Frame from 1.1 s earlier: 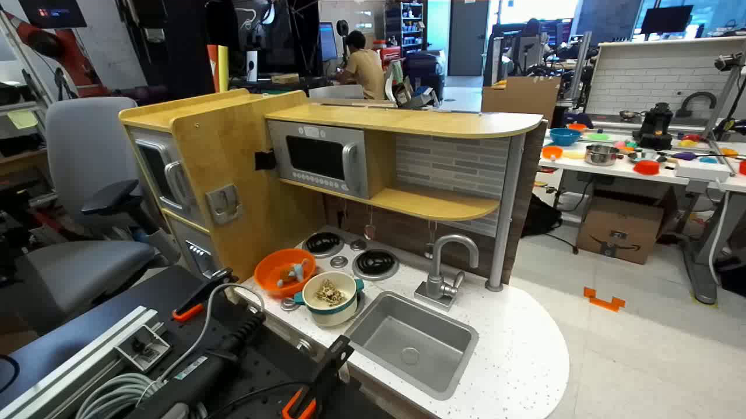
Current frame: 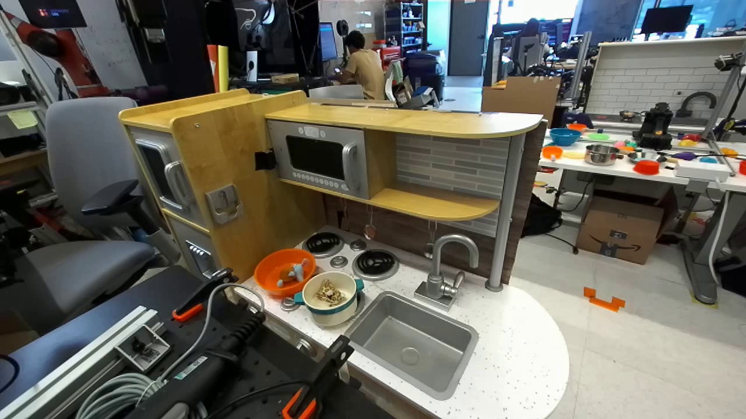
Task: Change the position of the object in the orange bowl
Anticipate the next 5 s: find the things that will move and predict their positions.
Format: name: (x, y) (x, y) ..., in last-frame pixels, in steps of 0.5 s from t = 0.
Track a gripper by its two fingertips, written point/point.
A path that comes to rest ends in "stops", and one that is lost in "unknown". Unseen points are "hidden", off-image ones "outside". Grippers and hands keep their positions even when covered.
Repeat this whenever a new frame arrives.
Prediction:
gripper: (163, 63)/(152, 59) (202, 105)/(182, 97) (236, 183)/(208, 175) (258, 233)/(227, 224) (275, 250)/(246, 242) (275, 265)/(249, 256) (284, 272)/(259, 264) (290, 273)/(265, 265) (291, 277)/(269, 269) (286, 277)/(277, 274) (287, 274)/(283, 272)

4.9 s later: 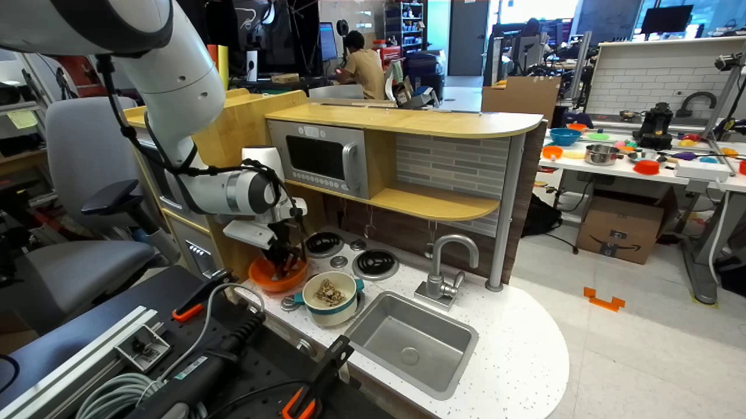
gripper: (285, 275)/(281, 274) (284, 272)/(280, 272) (280, 285)/(274, 286) (281, 284)/(276, 286) (288, 276)/(284, 279) (297, 271)/(294, 274) (299, 268)/(292, 279) (300, 261)/(282, 283) (290, 273)/(261, 293) (291, 272)/(256, 286) (286, 256)/(246, 262)

